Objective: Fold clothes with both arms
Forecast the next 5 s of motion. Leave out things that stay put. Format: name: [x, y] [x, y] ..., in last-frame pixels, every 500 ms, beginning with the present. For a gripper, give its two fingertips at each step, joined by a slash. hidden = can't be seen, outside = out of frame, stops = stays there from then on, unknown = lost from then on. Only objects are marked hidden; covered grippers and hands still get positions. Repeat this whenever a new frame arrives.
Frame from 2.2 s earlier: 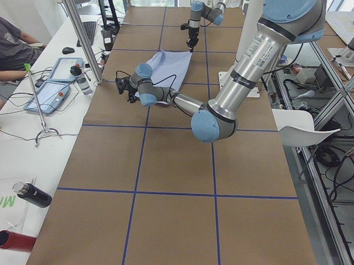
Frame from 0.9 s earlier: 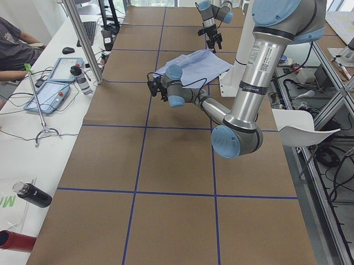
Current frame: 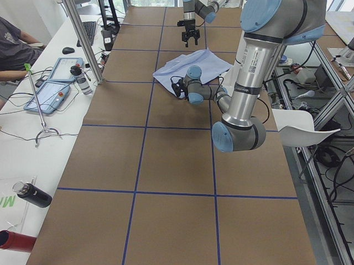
light blue shirt: [194, 71] [193, 71] [193, 71] [185, 74] [174, 79] [168, 81] stops
robot's left gripper: [185, 99]/[180, 89] [185, 98]/[181, 91] [182, 96]/[181, 93] [167, 93]/[167, 93] [138, 92]/[138, 92] [129, 92]/[128, 88] [131, 95]/[130, 83] [130, 95]/[129, 82] [129, 95]/[128, 82] stops
robot's right gripper: [187, 48]/[196, 45] [188, 48]/[196, 46] [188, 48]/[196, 46] [188, 48]/[197, 46] [186, 48]/[194, 46] [181, 55]/[189, 54] [193, 70]/[199, 66] [199, 73]/[201, 65] [197, 68]/[198, 60] [192, 65]/[194, 57] [184, 69]/[186, 61]

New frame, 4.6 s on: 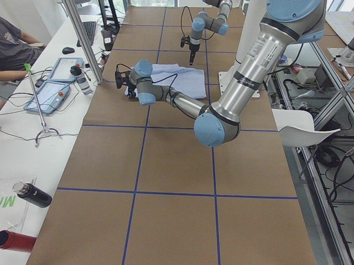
robot's right gripper: [191, 65]/[192, 58] [183, 69]/[185, 62] [179, 73]/[181, 65] [175, 66]/[177, 59] [175, 61]/[176, 54] [176, 63]/[181, 58] [184, 70]/[192, 67] [193, 73]/[201, 71] [195, 72]/[202, 70] [195, 73]/[203, 70] [198, 73]/[200, 72]

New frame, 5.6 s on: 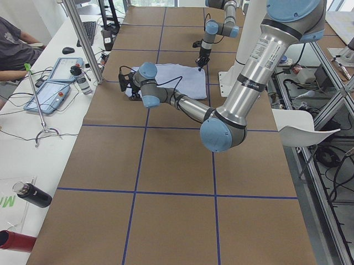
light blue shirt: [168, 81] [168, 81] [168, 81] [168, 81] [168, 81] [167, 81] [166, 81] [164, 81] [159, 80] [154, 80] [150, 80]
robot's left gripper: [132, 97]/[129, 84] [154, 95]/[149, 82] [185, 96]/[179, 85] [201, 99]/[195, 90] [207, 100]/[202, 93] [207, 98]/[205, 94] [206, 93]/[206, 92] [195, 80]/[195, 80] [171, 72]/[171, 72] [156, 74]/[156, 74] [145, 78]/[145, 78]
robot's right gripper: [199, 71]/[200, 71] [200, 70]/[200, 70] [201, 70]/[201, 70] [201, 69]/[202, 69] [201, 69]/[202, 69] [201, 69]/[202, 69] [201, 68]/[202, 68] [194, 62]/[195, 62] [178, 55]/[178, 55] [164, 55]/[164, 55] [153, 60]/[154, 59]

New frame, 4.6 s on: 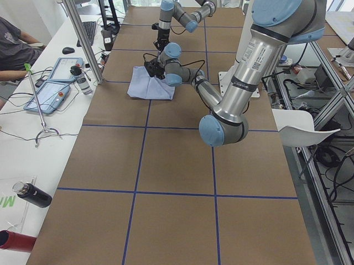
light blue shirt: [153, 80] [150, 80] [147, 79] [144, 79] stops
robot's left gripper: [154, 75]/[154, 75] [143, 79]/[143, 79] [137, 82]/[137, 82] [132, 84]/[132, 84] [123, 87]/[121, 81] [125, 91]/[121, 80] [137, 101]/[136, 89] [148, 116]/[151, 104] [154, 136]/[163, 123] [155, 156]/[166, 144] [155, 170]/[166, 155]
robot's right gripper: [161, 56]/[161, 56] [152, 60]/[152, 60] [146, 62]/[147, 62] [140, 63]/[141, 63] [129, 59]/[135, 58] [126, 55]/[136, 52] [139, 46]/[147, 43] [158, 34]/[163, 30] [172, 24]/[174, 19] [179, 16]/[179, 12] [180, 13]/[180, 9]

